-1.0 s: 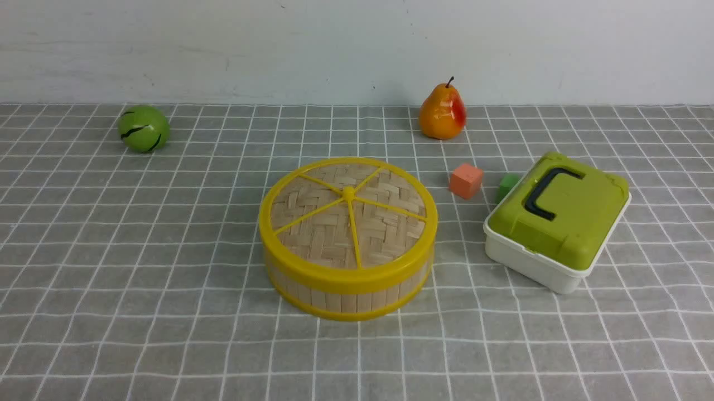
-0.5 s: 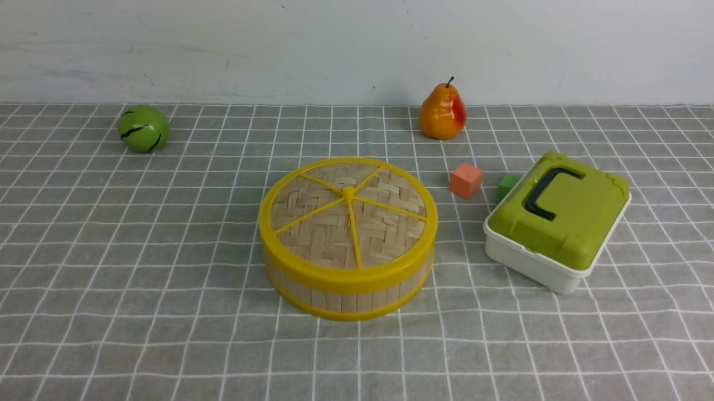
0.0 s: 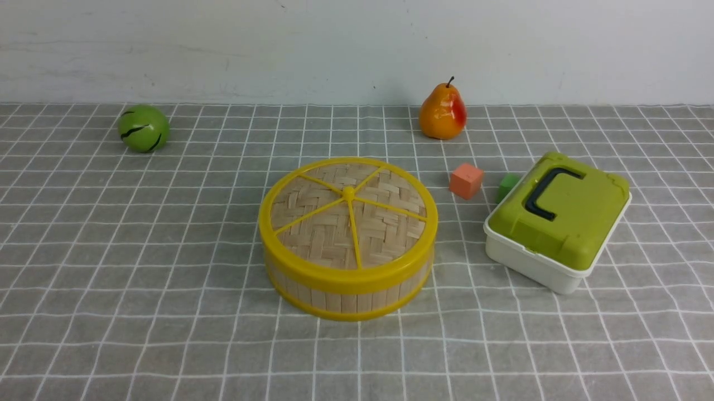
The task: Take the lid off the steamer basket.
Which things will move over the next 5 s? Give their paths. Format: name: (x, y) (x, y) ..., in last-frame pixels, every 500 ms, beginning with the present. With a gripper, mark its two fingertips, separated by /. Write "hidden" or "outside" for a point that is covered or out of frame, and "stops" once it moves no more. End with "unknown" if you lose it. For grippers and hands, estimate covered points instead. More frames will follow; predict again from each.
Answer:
yellow-rimmed woven steamer lid: (348, 222) (348, 222) (348, 222) (348, 222) (348, 222) (348, 222) (348, 222) (348, 222) (347, 198) (302, 196) (227, 220)
robot's left gripper: outside outside outside outside (72, 19)/(72, 19) (317, 145)/(317, 145) (347, 182)/(366, 193) (339, 187)/(364, 199) (343, 188)/(353, 192) (256, 7)/(268, 9) (118, 136)/(130, 135)

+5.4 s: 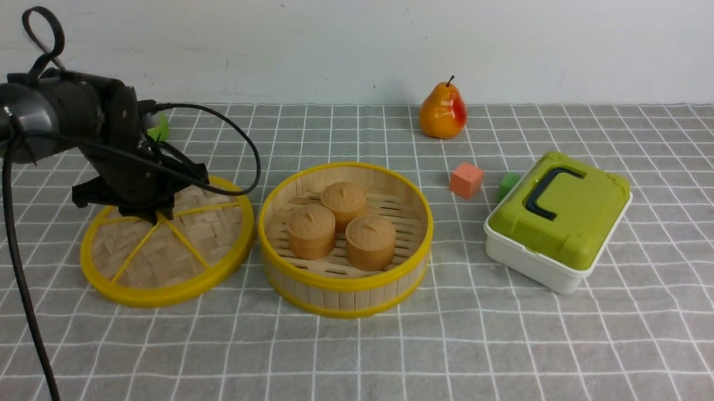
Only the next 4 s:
robot's left gripper: (158, 216)/(168, 214) (128, 145)/(155, 137) outside outside (6, 388)/(6, 388) outside stops

